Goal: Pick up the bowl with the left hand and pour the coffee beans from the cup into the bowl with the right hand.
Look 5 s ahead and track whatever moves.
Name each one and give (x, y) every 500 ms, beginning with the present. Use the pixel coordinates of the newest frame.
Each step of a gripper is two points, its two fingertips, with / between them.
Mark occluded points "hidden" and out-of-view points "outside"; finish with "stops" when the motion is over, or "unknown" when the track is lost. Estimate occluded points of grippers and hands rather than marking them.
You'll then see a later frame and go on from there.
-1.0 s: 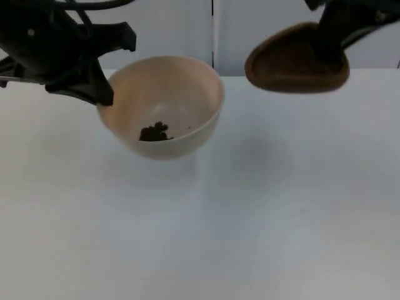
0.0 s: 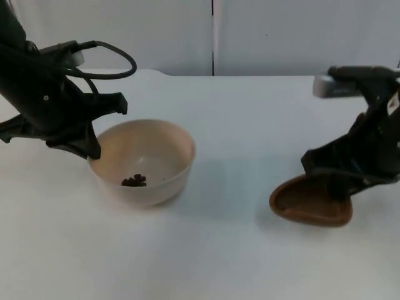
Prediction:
brown triangular wooden cup: (311, 200) (309, 226) (307, 230) stops
robot's left gripper: (95, 154)/(96, 154) (93, 151)/(94, 151) (92, 150)/(95, 149) (69, 158)/(118, 149) (51, 80)/(106, 68) outside outside outside outside outside outside
robot's right gripper: (334, 190)/(342, 189) (329, 222)/(337, 221) (329, 223)/(336, 222) (310, 225)/(350, 221) (310, 134)/(356, 133) outside outside outside outside outside outside

